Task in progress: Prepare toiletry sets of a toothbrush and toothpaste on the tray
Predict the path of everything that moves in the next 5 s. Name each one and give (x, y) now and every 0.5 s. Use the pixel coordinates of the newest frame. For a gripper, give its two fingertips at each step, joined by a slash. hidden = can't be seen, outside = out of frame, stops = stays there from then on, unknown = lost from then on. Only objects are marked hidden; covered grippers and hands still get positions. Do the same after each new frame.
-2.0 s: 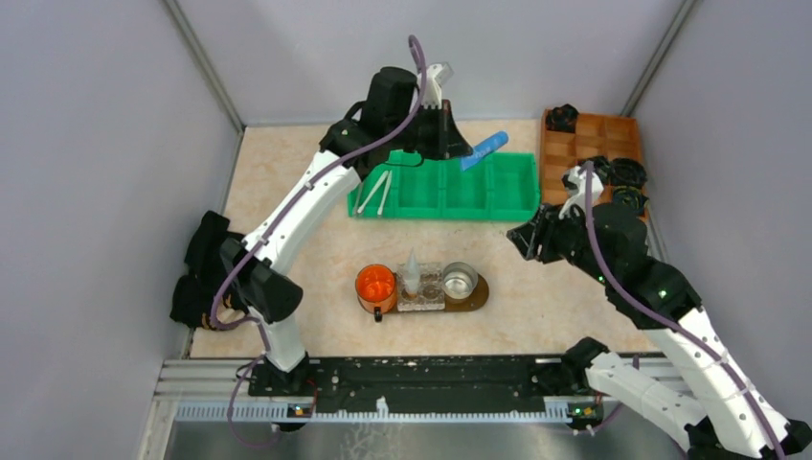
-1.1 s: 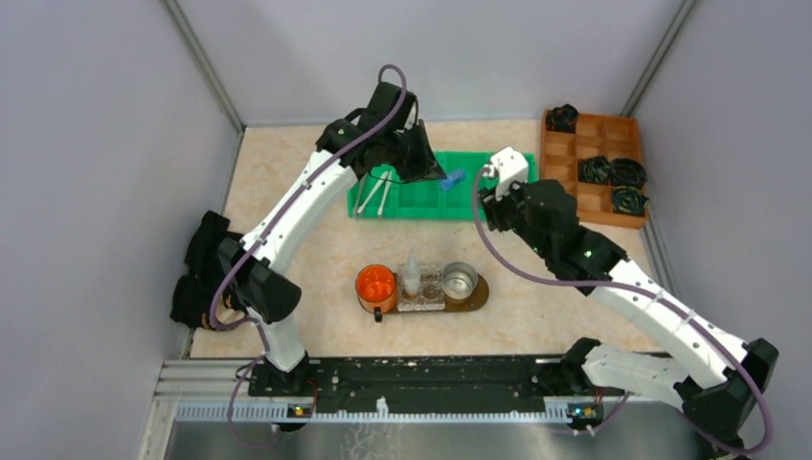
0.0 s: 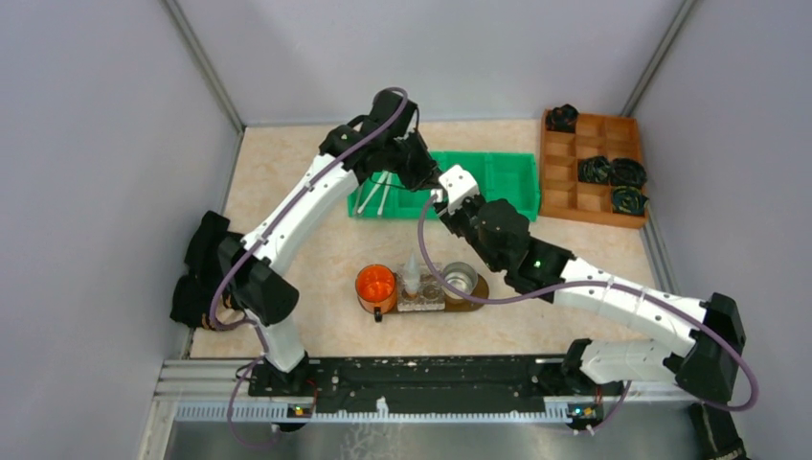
blue toothpaste tube: hidden hidden hidden hidden hidden (453, 206) (446, 243) (445, 261) (440, 268) (432, 268) (430, 266)
left gripper: (443, 182)/(438, 187) (436, 183)/(431, 188) (430, 180)/(425, 187) (436, 175)/(427, 184) (441, 159)/(422, 177) (417, 160)/(400, 177) (413, 166)/(396, 181) (413, 170)/(395, 184) (414, 174)/(396, 187) stops
right gripper: (435, 192)/(448, 203) (433, 192)/(444, 201) (426, 191)/(437, 197) (432, 192)/(441, 197) (448, 197)/(456, 203) (452, 204)/(459, 212) (447, 238)/(454, 246) (443, 257)/(450, 264) (438, 266)/(444, 273) (430, 265)/(436, 273) (430, 264)/(435, 272)

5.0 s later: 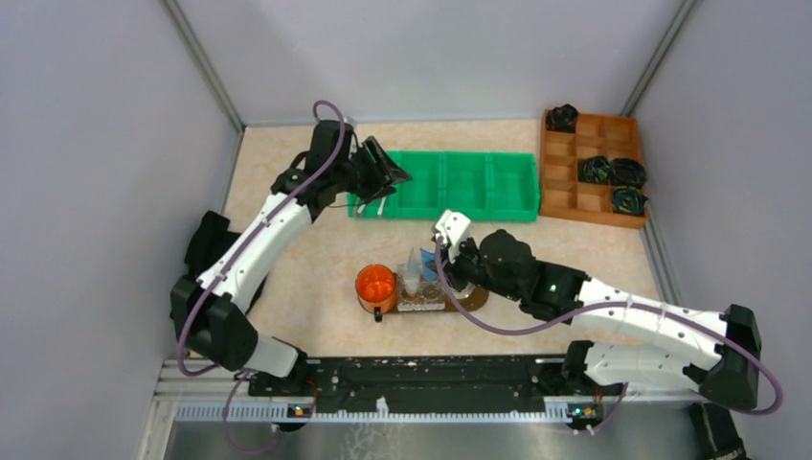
left gripper: (412, 178)/(396, 192) (412, 179)/(396, 192) (412, 180)/(396, 193) (412, 180)/(396, 193) (412, 180)/(396, 193) (412, 181)/(396, 193) (412, 182)/(396, 194) (411, 182)/(395, 194) (411, 182)/(395, 195) (406, 179)/(390, 192) (389, 170)/(375, 179)
right gripper: (430, 264)/(435, 272) (428, 265)/(433, 273) (427, 265)/(432, 274) (426, 268)/(431, 277) (429, 269)/(434, 278) (429, 269)/(434, 278) (427, 266)/(433, 276) (423, 264)/(434, 280) (424, 263)/(436, 282) (436, 260)/(449, 282) (460, 253)/(477, 281)

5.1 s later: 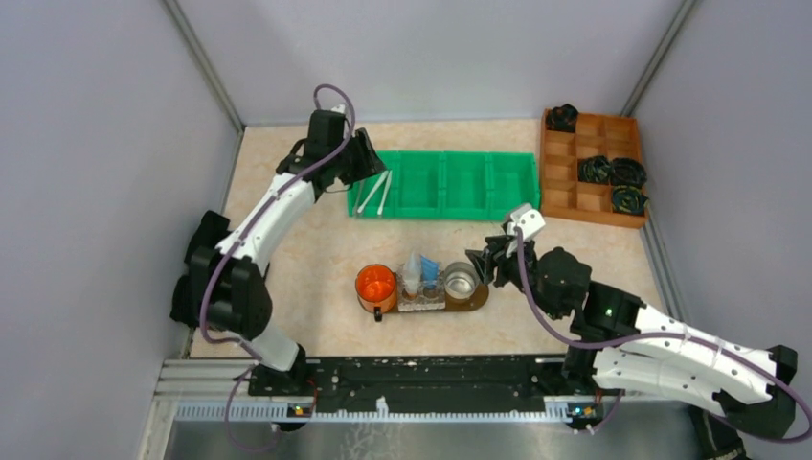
white toothbrush: (372, 192) (372, 192) (372, 192) (372, 192) (372, 192) (372, 192) (372, 192) (372, 187) (377, 172) (389, 162) (440, 221)
left gripper: (386, 168)/(372, 177) (368, 190)/(344, 195) (372, 198)/(350, 200) (377, 197)/(358, 197) (377, 194)/(360, 194) (377, 193)/(362, 194) (376, 193)/(365, 194) (374, 189)/(367, 189) (378, 175)/(372, 176) (390, 167)/(385, 171) (393, 157)/(388, 162)
right gripper: (466, 252)/(483, 281) (462, 257)/(479, 285) (460, 260)/(477, 288) (459, 263)/(476, 290) (459, 266)/(475, 293) (458, 267)/(475, 294) (458, 268)/(475, 295) (457, 269)/(474, 296) (457, 269)/(473, 296) (457, 269)/(474, 296) (456, 261)/(475, 290)

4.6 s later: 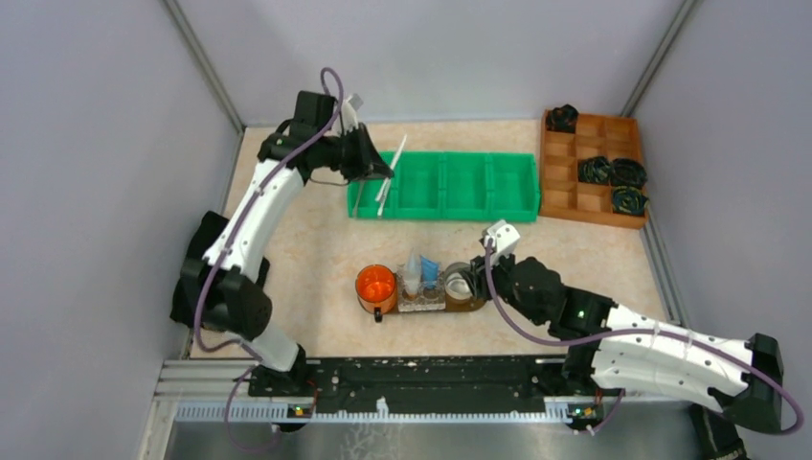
white toothbrush: (392, 168) (448, 229) (471, 245) stops
left gripper: (393, 173)/(388, 177) (393, 155)/(388, 160) (392, 156)/(377, 169) (388, 164)/(366, 178) (386, 171)/(365, 183) (387, 175)/(367, 186) (387, 175)/(367, 186) stops
right gripper: (458, 269)/(475, 296) (456, 260)/(475, 288) (472, 237)/(484, 255) (477, 233)/(482, 246) (477, 235)/(480, 248) (480, 235)/(484, 247) (481, 239)/(486, 250) (483, 241)/(488, 250) (489, 237)/(494, 245) (482, 248)/(494, 244) (478, 256)/(489, 247)

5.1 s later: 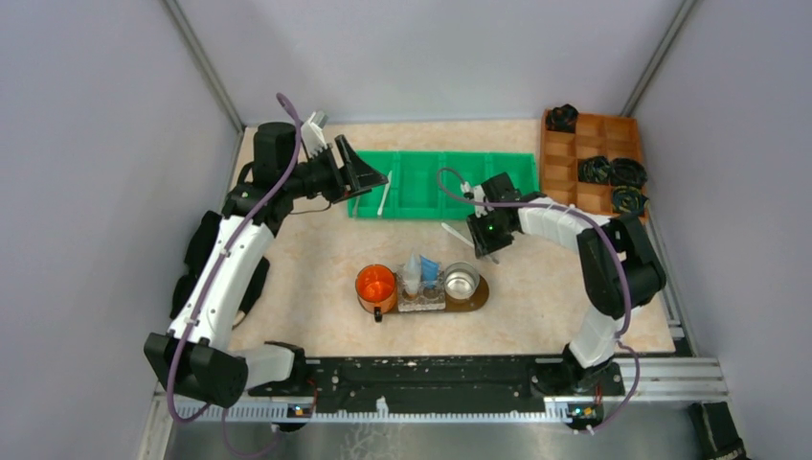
white toothbrush: (469, 243) (469, 241) (483, 247) (495, 239) (501, 222) (506, 244) (504, 266) (491, 279) (479, 285) (466, 291) (460, 293)
right gripper: (477, 257)/(488, 248) (475, 248)/(482, 244) (487, 254)/(494, 250) (501, 248)/(509, 244) (509, 230)/(516, 227) (518, 252)/(524, 248) (519, 274)/(524, 268) (507, 284)/(510, 278) (494, 290)/(497, 284) (481, 295)/(484, 289) (473, 297)/(475, 290)

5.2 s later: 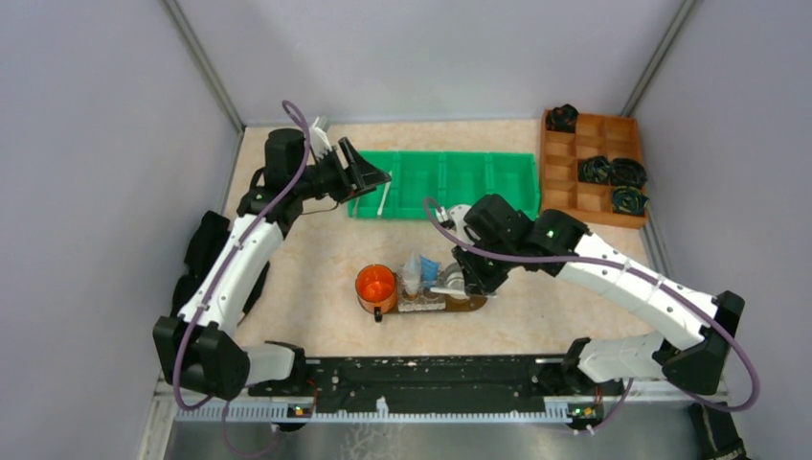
white toothbrush: (459, 292) (455, 291) (449, 290) (440, 287) (434, 292) (422, 294) stops
left gripper: (392, 179)/(376, 189) (391, 180)/(374, 191) (391, 182)/(374, 192) (391, 183)/(374, 192) (391, 183)/(374, 192) (391, 183)/(374, 192) (389, 170)/(370, 182) (379, 175)/(361, 182) (381, 184)/(359, 188) (383, 191)/(359, 193) (384, 192)/(363, 194)
right gripper: (471, 296)/(473, 290) (463, 294)/(466, 287) (457, 292)/(459, 286) (451, 289)/(453, 282) (448, 287)/(459, 282) (438, 278)/(460, 282) (453, 260)/(474, 273) (461, 262)/(480, 276) stops

